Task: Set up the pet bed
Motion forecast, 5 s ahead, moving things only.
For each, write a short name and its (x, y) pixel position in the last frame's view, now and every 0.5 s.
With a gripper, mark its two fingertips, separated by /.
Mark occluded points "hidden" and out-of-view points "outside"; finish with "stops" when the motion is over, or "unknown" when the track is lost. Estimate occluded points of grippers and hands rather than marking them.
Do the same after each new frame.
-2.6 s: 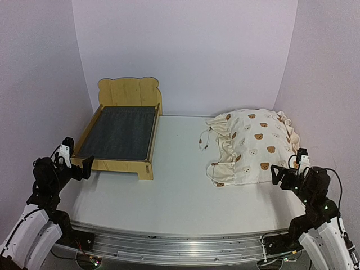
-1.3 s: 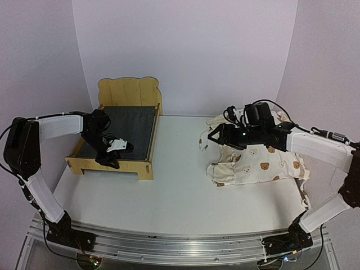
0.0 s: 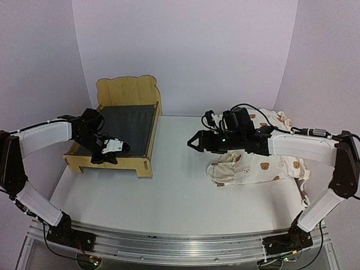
wooden pet bed frame: (119, 129) (116, 141) (116, 146) (135, 152) (150, 154) (151, 154) (154, 155) (160, 156) (164, 156) stops
large bear-print cushion with ties: (256, 147) (256, 147) (256, 147) (256, 147) (256, 147) (256, 147) (256, 147) (256, 147) (256, 147) (263, 138) (271, 114)
robot's left gripper: (117, 159)/(116, 161) (107, 184)/(107, 186) (112, 190)/(111, 192) (143, 202)/(142, 203) (166, 198)/(163, 212) (130, 133)/(140, 140) (106, 152)/(116, 154) (117, 156)/(125, 157) (114, 137)/(123, 139) (110, 133)/(120, 135) (112, 113)/(121, 116)
robot's right gripper: (188, 144)/(203, 146) (177, 146)/(193, 150) (160, 144)/(175, 150) (176, 157)/(193, 160) (192, 157)/(205, 158) (192, 159)/(200, 161) (198, 158)/(203, 159) (208, 155)/(223, 157) (258, 123)/(278, 127) (269, 133)/(270, 133) (286, 74)/(286, 74)

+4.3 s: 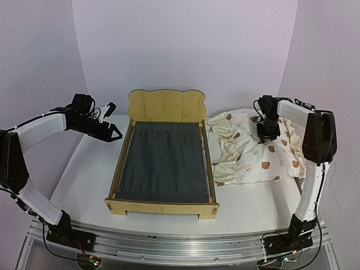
large bear-print cushion with ties: (257, 147) (274, 119) (235, 118) (178, 151) (166, 163) (166, 164) (166, 163) (166, 158) (167, 157) (167, 157) (172, 158)
robot's left gripper: (112, 134)/(122, 136) (110, 122)/(120, 126) (113, 106)/(123, 110) (104, 95)/(117, 100) (105, 123)/(117, 128) (110, 134)/(121, 138) (123, 133)/(123, 133) (131, 112)/(131, 112) (126, 109)/(135, 114) (107, 134)/(113, 144) (114, 183)/(115, 193)
robot's right gripper: (263, 140)/(268, 140) (284, 93)/(285, 93) (243, 76)/(244, 76) (178, 109)/(179, 109) (175, 126)/(193, 129) (188, 120)/(198, 124) (188, 136)/(188, 136) (202, 113)/(202, 113) (206, 121)/(219, 127) (202, 164)/(216, 160) (211, 196)/(225, 193)

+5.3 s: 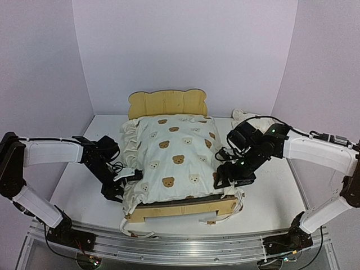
wooden pet bed frame: (175, 156) (193, 154) (198, 153) (198, 153) (192, 150) (169, 145) (151, 144) (147, 143) stops
large bear-print cushion with ties: (176, 159) (195, 155) (199, 154) (199, 154) (194, 151) (175, 146) (160, 142) (157, 141) stops
robot's left gripper: (128, 192)/(127, 202) (160, 174)/(156, 188) (134, 97)/(141, 107) (142, 100)/(147, 105) (143, 107)/(143, 107) (104, 125)/(105, 126) (82, 140)/(87, 140) (79, 97)/(88, 101) (170, 150)/(173, 167) (195, 162)/(195, 174) (196, 170)/(196, 171)
robot's right gripper: (215, 187)/(231, 186) (242, 162)/(261, 165) (250, 163)/(270, 166) (254, 171)/(273, 174) (254, 172)/(273, 174) (241, 169)/(258, 172) (228, 163)/(243, 167) (228, 192)/(236, 193) (222, 209)/(232, 209) (218, 208)/(225, 208) (226, 207)/(227, 207)

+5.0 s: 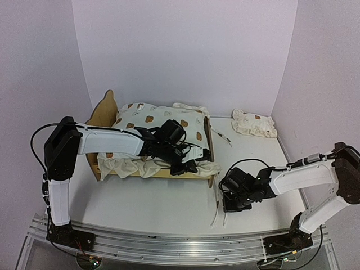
large bear-print cushion with ties: (157, 140) (154, 139) (153, 139) (153, 140) (153, 140) (151, 138) stops
robot's left gripper: (196, 170)/(196, 171) (190, 166)/(190, 167) (189, 171)/(189, 171) (196, 162)/(194, 172) (207, 168)/(206, 175) (204, 162)/(204, 162) (172, 132)/(172, 132) (156, 137)/(156, 137) (157, 137)/(157, 137) (160, 140)/(160, 140) (164, 144)/(164, 144)
robot's right gripper: (226, 207)/(227, 207) (231, 167)/(231, 167) (230, 175)/(230, 175) (231, 177)/(231, 177) (231, 177)/(231, 177) (237, 170)/(237, 170) (210, 152)/(210, 152) (187, 146)/(187, 146) (184, 149)/(184, 149) (188, 161)/(188, 161) (191, 166)/(199, 164)

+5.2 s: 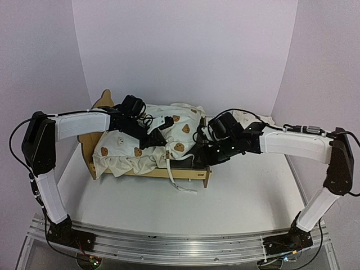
robot's left gripper: (166, 144)/(166, 144) (173, 150)/(173, 150) (172, 150)/(172, 150) (173, 149)/(173, 149) (174, 149)/(174, 149) (184, 144)/(184, 144) (194, 152)/(194, 154) (189, 153)/(185, 167) (190, 176)/(188, 186) (202, 175)/(200, 187) (207, 179)/(205, 190)
robot's right gripper: (195, 162)/(205, 160) (198, 193)/(206, 189) (187, 184)/(194, 182) (187, 177)/(193, 176) (192, 175)/(192, 175) (204, 183)/(204, 183) (222, 203)/(222, 203) (223, 208)/(223, 208) (210, 197)/(210, 197) (209, 192)/(209, 192) (208, 192)/(208, 192)

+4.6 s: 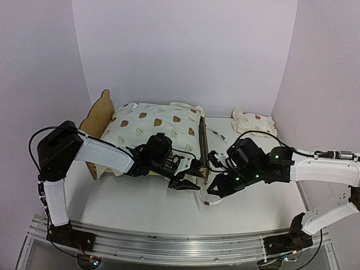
robot's left gripper: (202, 177)/(200, 188) (208, 180)/(206, 188) (203, 185)/(203, 185) (191, 196)/(191, 196) (189, 199)/(189, 199) (200, 188)/(200, 188) (212, 169)/(212, 169) (200, 200)/(195, 210) (189, 192)/(192, 198) (188, 183)/(193, 184) (192, 184)/(192, 184)
robot's right gripper: (209, 192)/(209, 191) (208, 192)/(208, 192) (215, 191)/(228, 190) (215, 219)/(226, 213) (216, 221)/(217, 220) (230, 191)/(230, 191) (243, 174)/(243, 174) (228, 187)/(229, 186) (220, 188)/(220, 188) (216, 187)/(217, 187) (213, 187)/(213, 187)

